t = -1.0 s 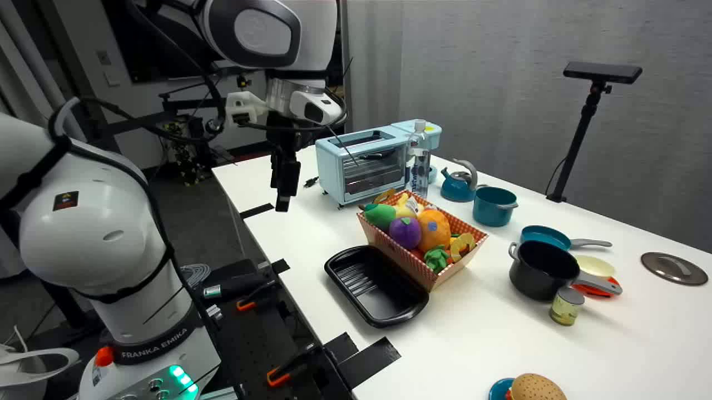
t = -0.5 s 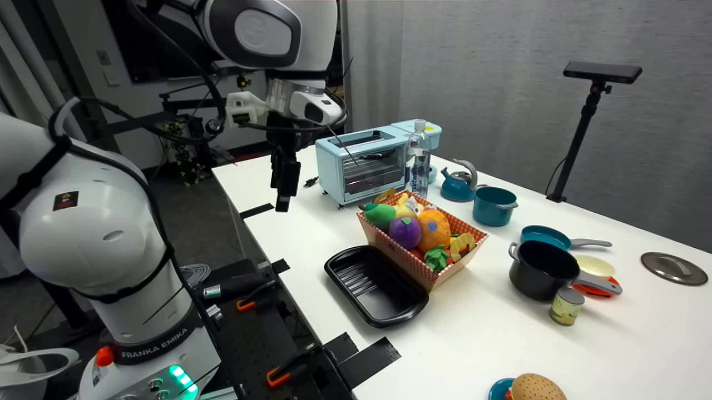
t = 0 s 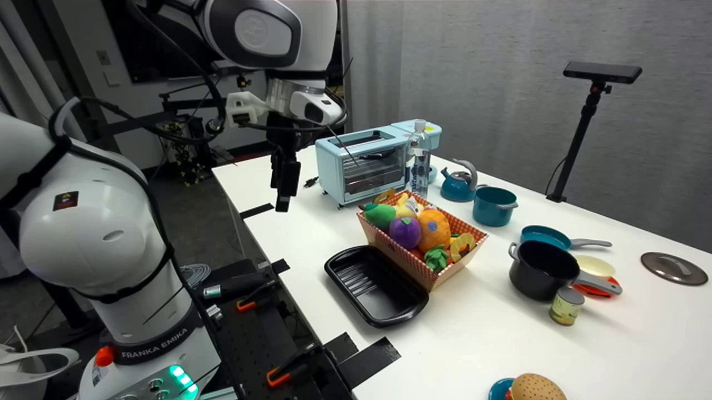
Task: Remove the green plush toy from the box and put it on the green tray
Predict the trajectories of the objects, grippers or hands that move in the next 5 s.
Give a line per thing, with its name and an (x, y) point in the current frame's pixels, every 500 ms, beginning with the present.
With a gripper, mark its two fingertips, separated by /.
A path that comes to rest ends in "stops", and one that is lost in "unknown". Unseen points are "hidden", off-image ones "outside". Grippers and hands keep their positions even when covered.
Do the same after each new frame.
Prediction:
gripper: (282, 210)/(277, 189) (282, 210)/(277, 189) (282, 210)/(277, 189) (283, 210)/(277, 189) (298, 217)/(291, 196) (321, 226)/(311, 206) (346, 223)/(333, 205) (362, 223)/(347, 207) (374, 223)/(357, 209) (377, 212)/(360, 200) (380, 216)/(363, 204)

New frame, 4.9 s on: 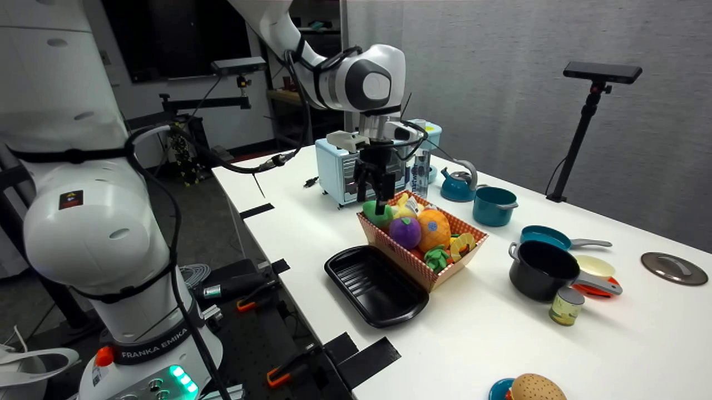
green plush pear: (378, 214) (379, 216) (380, 217) (381, 216) (380, 213) (370, 212) (355, 221) (345, 233) (359, 256) (386, 278) (388, 279)
gripper: (380, 213)/(362, 202) (384, 220)/(367, 208) (387, 218)/(369, 209) (382, 214)/(374, 210) (380, 212)/(377, 210) (368, 208)/(364, 206) (350, 220)/(347, 218) (339, 235)/(335, 231) (339, 240)/(327, 227) stops

